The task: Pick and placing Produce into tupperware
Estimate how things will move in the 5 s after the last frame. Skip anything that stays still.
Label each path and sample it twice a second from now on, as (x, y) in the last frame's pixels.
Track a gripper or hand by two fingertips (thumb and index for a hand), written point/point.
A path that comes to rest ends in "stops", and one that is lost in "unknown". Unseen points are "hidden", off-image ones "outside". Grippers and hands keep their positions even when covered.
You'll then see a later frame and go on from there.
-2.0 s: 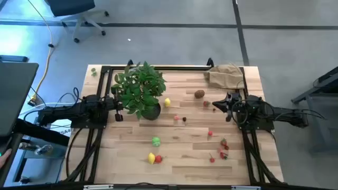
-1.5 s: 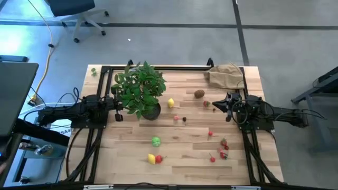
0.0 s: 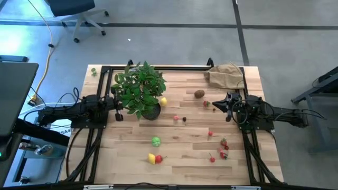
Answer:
robot's left gripper: (133, 100)/(133, 100) (130, 95)/(130, 95) (112, 96)/(112, 96) (107, 101)/(107, 101) (125, 114)/(125, 114) (128, 134)/(128, 134) (141, 141)/(141, 141) (151, 138)/(151, 138) (164, 130)/(164, 130) (165, 118)/(165, 118) (160, 117)/(160, 117)

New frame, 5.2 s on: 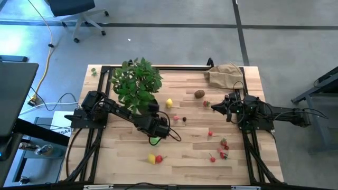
potted green plant: (137, 87) (137, 85) (136, 84) (136, 84) (136, 84) (132, 80) (128, 77) stops
robot's left gripper: (156, 116)/(156, 116) (149, 114)/(149, 115) (143, 117)/(143, 117) (161, 122)/(161, 122) (161, 111)/(161, 111) (151, 107)/(151, 107) (144, 108)/(144, 108) (140, 113)/(140, 113) (143, 116)/(143, 116) (130, 101)/(130, 101) (93, 49)/(93, 49)

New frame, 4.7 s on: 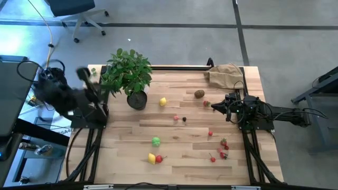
robot's left gripper: (116, 82)/(116, 83) (82, 38)/(82, 38) (93, 67)/(93, 67) (78, 98)/(78, 98) (108, 90)/(108, 90) (132, 60)/(132, 60) (112, 21)/(112, 21) (106, 22)/(106, 22) (107, 31)/(107, 31) (108, 26)/(108, 26) (111, 17)/(111, 17)

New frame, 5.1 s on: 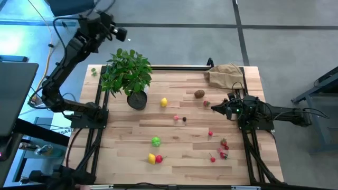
robot's left gripper: (113, 18)/(113, 18) (97, 31)/(97, 31) (86, 50)/(86, 50) (83, 60)/(83, 60) (93, 57)/(93, 57) (94, 64)/(94, 64) (103, 71)/(103, 71) (107, 79)/(107, 79) (115, 82)/(115, 82) (116, 82)/(116, 82) (124, 80)/(124, 80)

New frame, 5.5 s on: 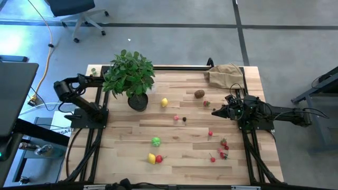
clear plastic container: (139, 81) (143, 81) (147, 80) (151, 80) stops
human hand: outside outside outside outside outside outside outside (115, 187)/(120, 186) (104, 181)/(113, 182) (88, 178)/(98, 175) (74, 183)/(84, 176)
robot's left gripper: (133, 81)/(133, 81) (141, 78)/(141, 78) (139, 76)/(139, 76) (132, 76)/(132, 76) (126, 70)/(126, 70) (125, 66)/(125, 66) (127, 62)/(127, 62) (139, 51)/(139, 51) (134, 35)/(134, 35) (121, 20)/(121, 20) outside

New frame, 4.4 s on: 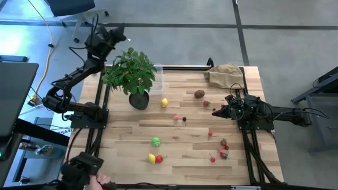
yellow lemon: (164, 102) (164, 102) (164, 102) (164, 102) (164, 102) (164, 102) (164, 102) (164, 102) (164, 102) (164, 103) (169, 108)
clear plastic container: (151, 80) (151, 80) (151, 80) (151, 80) (151, 80) (151, 80) (151, 80) (151, 80) (153, 80) (159, 84) (166, 90)
human hand: (92, 176)/(101, 175) (74, 183)/(84, 176) outside outside outside outside outside outside outside outside outside
robot's left gripper: (124, 23)/(124, 23) (110, 3)/(110, 3) (124, 11)/(124, 11) (116, 38)/(116, 38) (118, 40)/(118, 40) (118, 43)/(118, 43) (119, 44)/(119, 44) stops
robot's right gripper: (212, 114)/(212, 114) (212, 114)/(212, 114) (212, 114)/(212, 114) (210, 100)/(210, 100) (193, 75)/(193, 75) (167, 65)/(167, 65) (160, 78)/(160, 78) (161, 83)/(161, 83) (165, 90)/(165, 90) (173, 89)/(173, 89) (179, 95)/(179, 95)

